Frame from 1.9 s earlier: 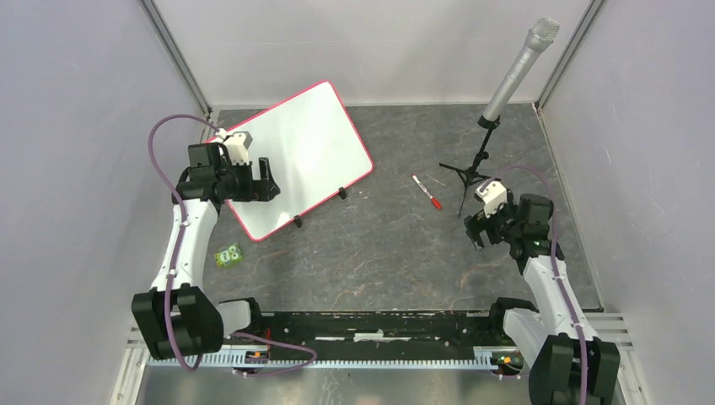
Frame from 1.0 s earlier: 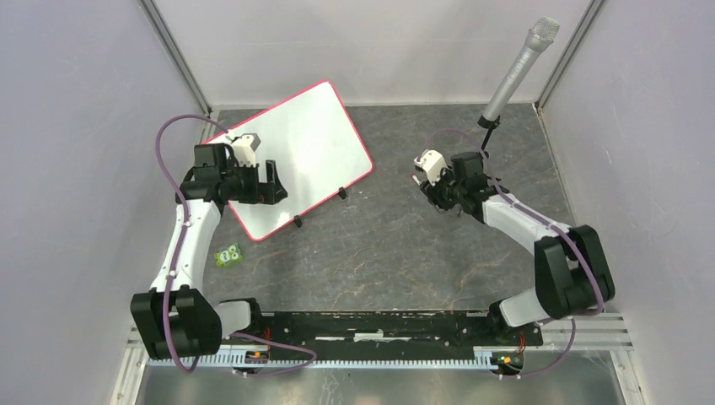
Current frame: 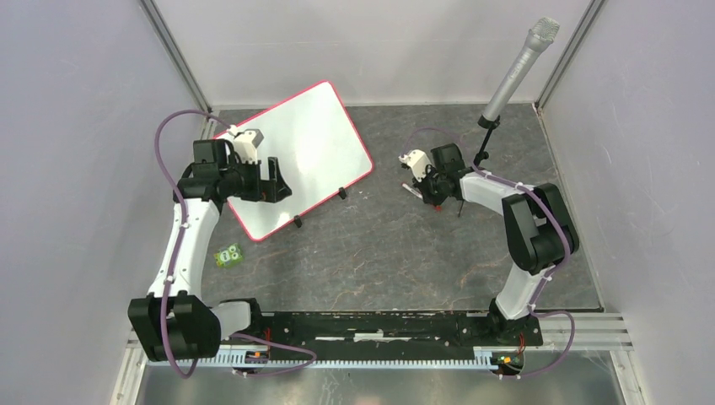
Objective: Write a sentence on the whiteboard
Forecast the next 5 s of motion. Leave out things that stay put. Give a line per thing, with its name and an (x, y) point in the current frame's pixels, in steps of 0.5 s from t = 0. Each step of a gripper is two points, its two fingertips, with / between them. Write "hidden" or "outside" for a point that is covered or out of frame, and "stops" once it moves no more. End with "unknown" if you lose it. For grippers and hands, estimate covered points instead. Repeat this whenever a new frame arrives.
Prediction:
red-framed whiteboard: (292, 158) (292, 158) (292, 158) (292, 158) (292, 158) (292, 158) (292, 158) (290, 157) (307, 175) (332, 202) (351, 208)
white marker pen: (421, 197) (361, 170) (326, 192) (313, 184) (291, 173) (284, 169) stops
red marker cap: (435, 206) (379, 186) (340, 202) (327, 191) (306, 179) (299, 175) stops
robot's left gripper: (264, 188)/(290, 191) (286, 162)/(305, 165) (312, 170)/(317, 170) (311, 168)/(312, 168) (275, 153)/(276, 153) (270, 152)/(271, 152) stops
robot's right gripper: (426, 199)/(426, 199) (369, 177)/(369, 176) (328, 192)/(328, 191) (324, 196)/(331, 177) (344, 186)/(354, 172) (342, 195)/(351, 183) (342, 198)/(351, 189) (341, 193)/(344, 191) (361, 209)/(364, 206) (390, 233)/(393, 230) (406, 246)/(410, 244)

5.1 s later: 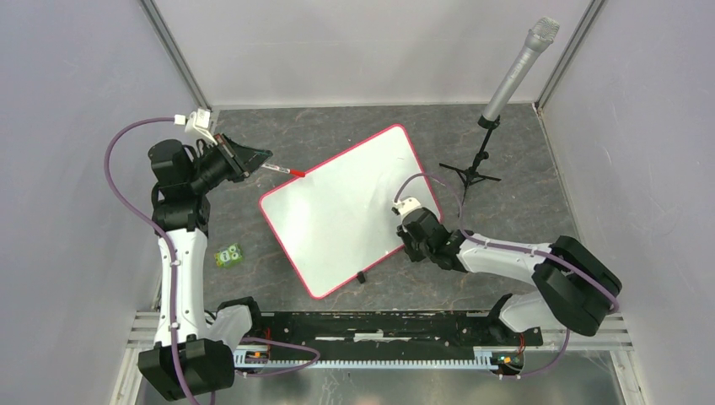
white marker pen: (281, 169) (281, 169) (283, 167) (308, 186) (326, 201) (334, 206) (349, 186) (370, 155) (347, 131) (342, 123) (335, 138)
red marker cap: (297, 173) (297, 173) (298, 170) (322, 194) (337, 214) (344, 219) (358, 205) (373, 180) (345, 159) (337, 150) (326, 163)
robot's left gripper: (268, 152)/(269, 151) (268, 152)/(269, 151) (268, 149)/(270, 149) (288, 153)/(290, 153) (328, 183)/(329, 184) (337, 187)/(338, 187) (327, 178)/(343, 185) (291, 146)/(313, 154) (331, 156)/(345, 164) (342, 153)/(345, 155) (332, 170)/(332, 170)
robot's right gripper: (408, 248)/(411, 246) (406, 252)/(410, 250) (405, 258)/(415, 249) (383, 238)/(394, 203) (348, 219)/(352, 186) (332, 224)/(335, 202) (333, 210)/(333, 210) (367, 163)/(367, 163) (343, 140)/(343, 140) (338, 133)/(338, 133) (347, 143)/(365, 131)

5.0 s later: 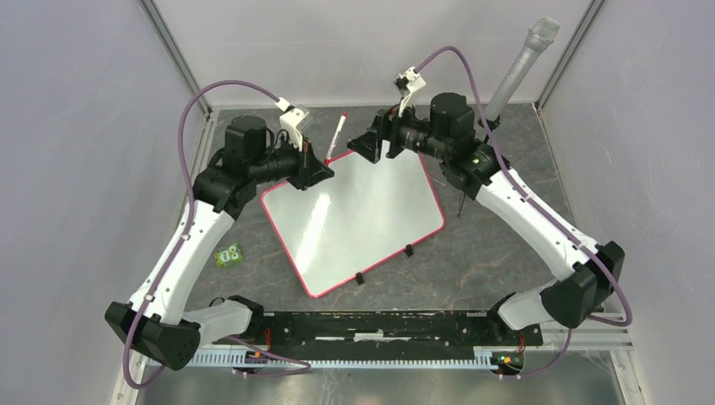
white marker pen: (335, 139) (334, 181) (339, 200) (346, 203) (355, 200) (356, 200) (360, 201) (359, 203) (357, 206) stops
red marker cap: (326, 163) (315, 196) (319, 207) (327, 207) (336, 204) (337, 204) (341, 204) (340, 205) (339, 208) (337, 212) (336, 214)
robot's left gripper: (332, 171)/(332, 171) (317, 202)/(318, 202) (321, 212)/(321, 213) (323, 212)/(323, 213) (325, 213)/(325, 214) (325, 213)/(325, 213) (329, 213)/(329, 214) (329, 209)/(329, 220) (307, 185)/(318, 207) (328, 204)/(333, 217) (337, 210)/(337, 213)
robot's right gripper: (348, 144)/(366, 131) (360, 189)/(365, 162) (352, 201)/(354, 187) (349, 207)/(350, 199) (351, 212)/(353, 205) (349, 211)/(351, 206) (346, 213)/(348, 209) (346, 213)/(347, 212) (358, 206)/(359, 205) (359, 209)/(359, 207) (356, 213)/(356, 211)

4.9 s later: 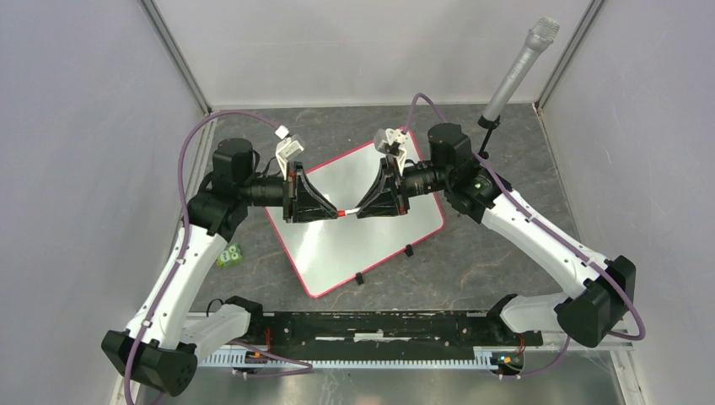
white marker pen: (357, 210) (357, 210) (357, 209) (358, 208) (363, 203) (389, 174) (395, 192) (397, 201) (395, 205) stops
red marker cap: (336, 214) (336, 215) (336, 215) (337, 215) (337, 213) (319, 203) (258, 179) (234, 196) (234, 210) (235, 216) (236, 221)
robot's left gripper: (336, 210)/(337, 213) (338, 213)/(338, 215) (338, 215)/(338, 215) (338, 214)/(338, 215) (340, 212)/(340, 212) (321, 198)/(321, 199) (260, 167)/(260, 167) (234, 198)/(235, 198) (236, 211)/(237, 211) (237, 216)/(238, 216) (234, 221)/(240, 221)
robot's right gripper: (356, 212)/(356, 210) (357, 213)/(356, 211) (356, 213)/(355, 210) (355, 211)/(354, 208) (361, 204)/(360, 202) (393, 173)/(393, 171) (397, 194)/(398, 192) (399, 201)/(399, 199) (396, 205)/(396, 203) stops

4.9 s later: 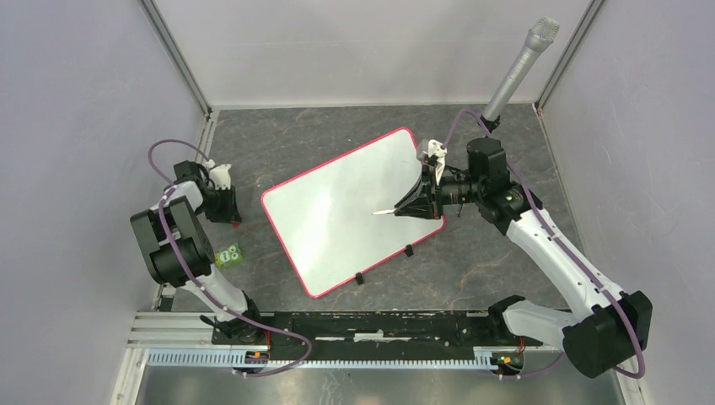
white marker pen: (393, 210) (392, 210) (381, 203) (357, 192) (329, 197) (305, 207) (296, 203) (290, 199) (294, 203) (302, 208) (304, 199)
robot's left gripper: (235, 221)/(240, 220) (231, 222)/(244, 222) (222, 197)/(244, 199) (259, 181)/(277, 187) (272, 185)/(286, 189) (275, 186)/(282, 187) stops
robot's right gripper: (395, 210)/(395, 208) (394, 209)/(394, 207) (383, 202)/(383, 200) (361, 193)/(361, 190) (327, 195)/(327, 193) (305, 208)/(305, 206) (290, 201)/(290, 199) (290, 199)/(291, 196) (291, 199)/(292, 196) (303, 208)/(303, 206) (304, 204)/(304, 201)

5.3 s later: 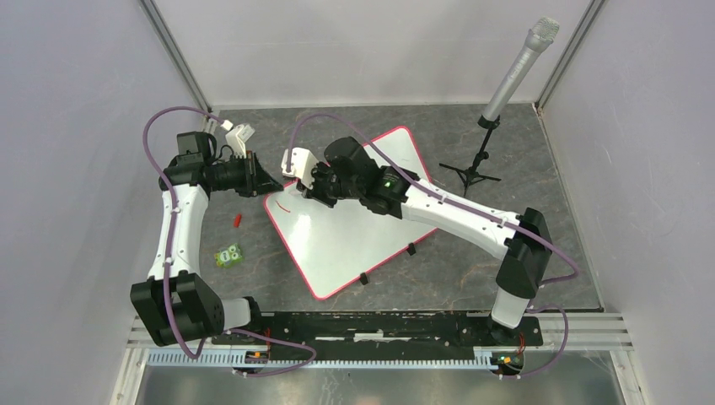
white marker pen: (305, 194) (304, 194) (304, 203) (303, 212) (310, 220) (313, 222) (311, 216) (309, 209) (312, 219) (313, 215) (312, 209)
robot's right gripper: (303, 192)/(304, 190) (303, 193)/(304, 190) (304, 207)/(304, 205) (303, 213)/(304, 211) (309, 216)/(309, 213) (318, 228)/(318, 225) (311, 205)/(311, 203) (308, 208)/(309, 205) (314, 218)/(315, 216) (316, 210)/(317, 208) (311, 204)/(312, 201)

